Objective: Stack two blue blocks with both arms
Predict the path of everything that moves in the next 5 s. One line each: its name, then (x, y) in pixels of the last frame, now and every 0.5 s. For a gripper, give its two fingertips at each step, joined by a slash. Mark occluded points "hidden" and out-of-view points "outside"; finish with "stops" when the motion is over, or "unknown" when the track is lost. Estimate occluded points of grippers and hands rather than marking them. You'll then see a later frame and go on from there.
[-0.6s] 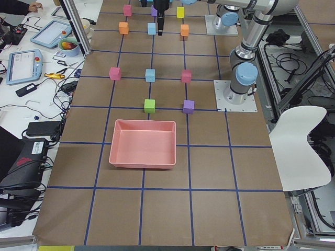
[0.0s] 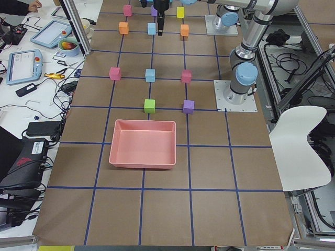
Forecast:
light blue block: (150, 75) (150, 75) (150, 75) (150, 75) (150, 75) (150, 75) (150, 75) (150, 75) (150, 75) (148, 72) (145, 68)
light blue block: (152, 29) (152, 29) (152, 29) (152, 29) hidden hidden hidden hidden hidden hidden (169, 51)
left gripper: (160, 36)/(160, 32) (160, 36)/(160, 32) (159, 36)/(159, 33) (153, 43)/(153, 39) (149, 52)/(149, 48) (147, 63)/(146, 59) (146, 71)/(145, 67) (148, 75)/(148, 70) (151, 79)/(150, 73) (149, 76)/(148, 70) (146, 71)/(145, 66)
right gripper: outside outside outside outside outside outside (153, 34)/(152, 29) (159, 40)/(158, 36) (165, 47)/(165, 43) (167, 51)/(167, 46) (168, 54)/(168, 49)

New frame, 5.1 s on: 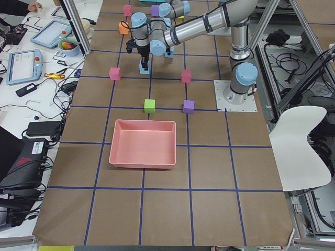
light blue block: (144, 67) (150, 58) (155, 48) (160, 43) (164, 43) (167, 43) (169, 43) stops
left gripper: (146, 70)/(145, 65) (151, 61)/(150, 56) (157, 51)/(156, 46) (161, 46)/(160, 41) (165, 46)/(164, 42) (168, 47)/(168, 42) (170, 46)/(169, 41) (171, 46)/(171, 41) (170, 45)/(170, 40) (167, 43)/(167, 39) (164, 42)/(164, 38)

